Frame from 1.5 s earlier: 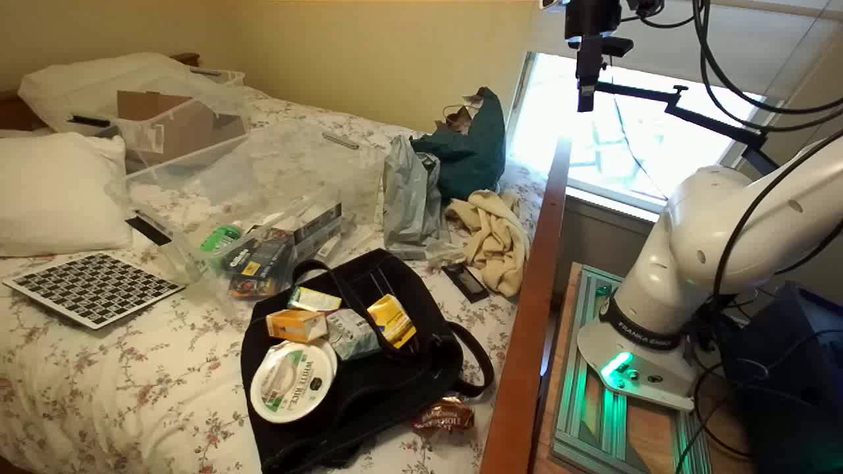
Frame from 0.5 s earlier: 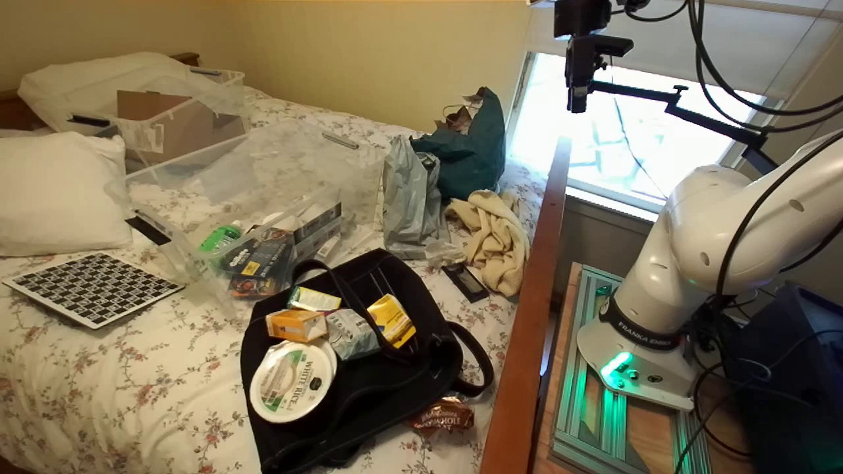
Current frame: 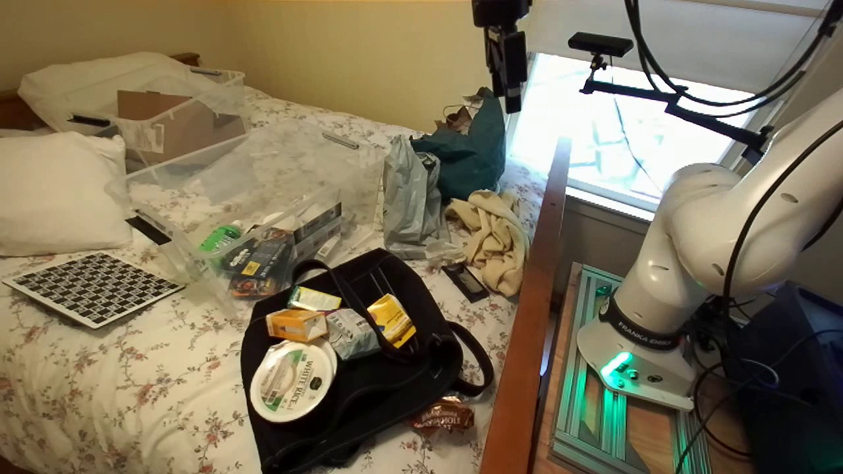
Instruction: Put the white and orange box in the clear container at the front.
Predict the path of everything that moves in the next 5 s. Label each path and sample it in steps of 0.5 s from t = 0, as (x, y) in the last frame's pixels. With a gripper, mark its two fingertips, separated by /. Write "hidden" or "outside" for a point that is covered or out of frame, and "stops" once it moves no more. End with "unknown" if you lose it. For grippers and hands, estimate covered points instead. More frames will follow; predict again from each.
gripper: (501, 95)/(512, 110) (472, 85)/(483, 103) (473, 85)/(483, 103) (471, 89)/(479, 105) (409, 103)/(394, 110) (362, 102)/(336, 110) (362, 114)/(338, 124) (340, 187)/(321, 209) (339, 194)/(319, 217) (323, 203)/(305, 227) (298, 223)/(279, 251)

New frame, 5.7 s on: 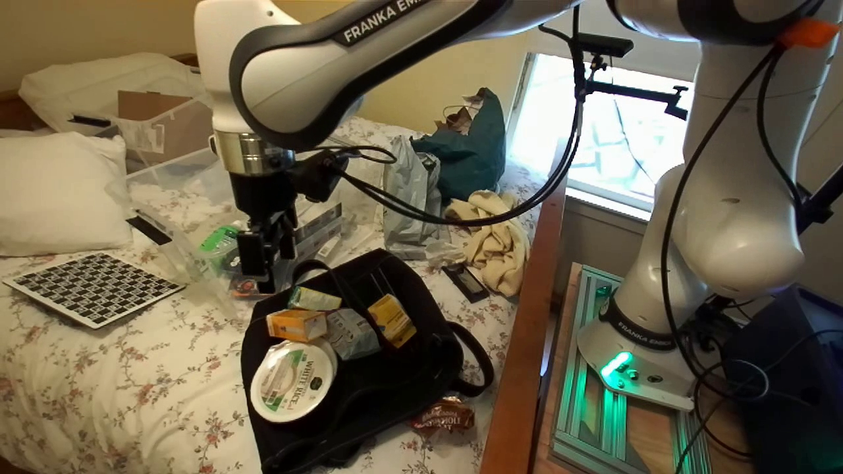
gripper: (288, 257)/(269, 289) (294, 266)/(271, 299) (296, 273)/(275, 307) (299, 297)/(281, 335) (301, 307)/(284, 344) (305, 308)/(287, 345) (312, 304)/(291, 341) (315, 310)/(296, 343) (313, 314)/(298, 339) (312, 313)/(297, 339) (312, 297)/(295, 323)

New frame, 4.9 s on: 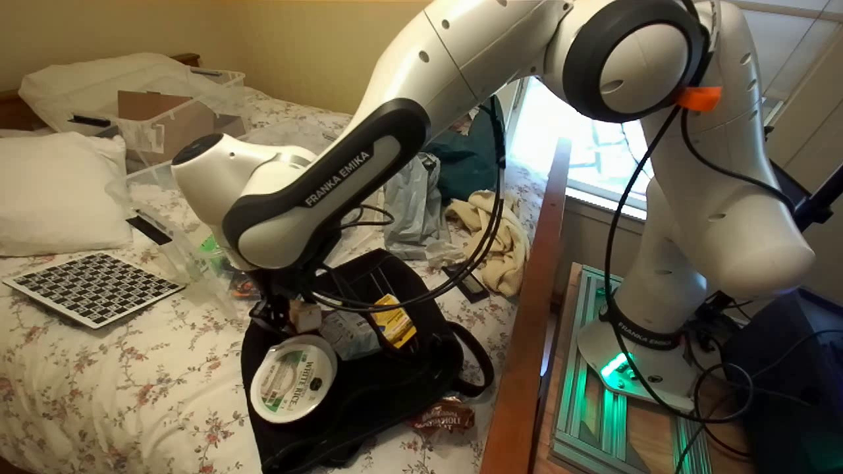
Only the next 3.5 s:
white and orange box: (295, 315) (306, 294) (312, 267) (310, 253) (308, 240) (294, 245) (277, 253) (262, 261)
gripper: (311, 303)/(294, 329) (320, 283)/(301, 308) (327, 255)/(306, 280) (321, 232)/(300, 256) (322, 228)/(301, 252) (325, 197)/(306, 218) (299, 180)/(286, 205) (282, 171)/(266, 206)

